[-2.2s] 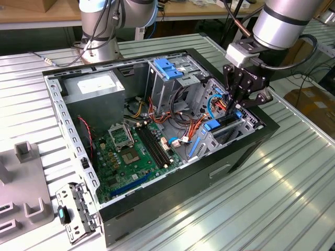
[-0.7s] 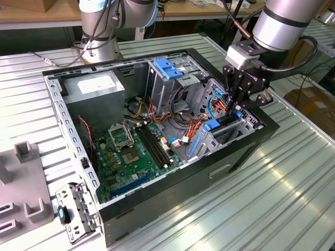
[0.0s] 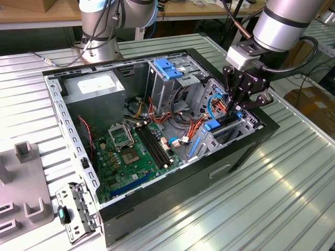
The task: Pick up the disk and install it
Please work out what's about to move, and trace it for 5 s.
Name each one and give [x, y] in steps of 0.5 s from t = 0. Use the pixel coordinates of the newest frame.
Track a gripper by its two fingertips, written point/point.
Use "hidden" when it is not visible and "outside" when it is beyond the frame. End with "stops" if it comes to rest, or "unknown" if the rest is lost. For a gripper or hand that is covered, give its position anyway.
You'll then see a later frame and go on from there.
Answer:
gripper: [231, 110]/[233, 112] [231, 110]/[233, 112] [230, 112]/[231, 114] [233, 109]/[233, 109] [233, 109]/[233, 110] [231, 110]/[231, 110] [233, 106]/[233, 106] [234, 100]/[234, 100] [229, 96]/[229, 96] [226, 92]/[226, 92] [226, 93]/[228, 95]

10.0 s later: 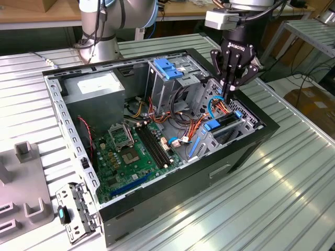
gripper: [227, 96]/[230, 98] [225, 96]/[230, 99] [225, 97]/[230, 100] [226, 100]/[228, 101] [226, 101]/[228, 102] [226, 104]/[228, 105] [223, 104]/[225, 106] [223, 106]/[225, 108] stops

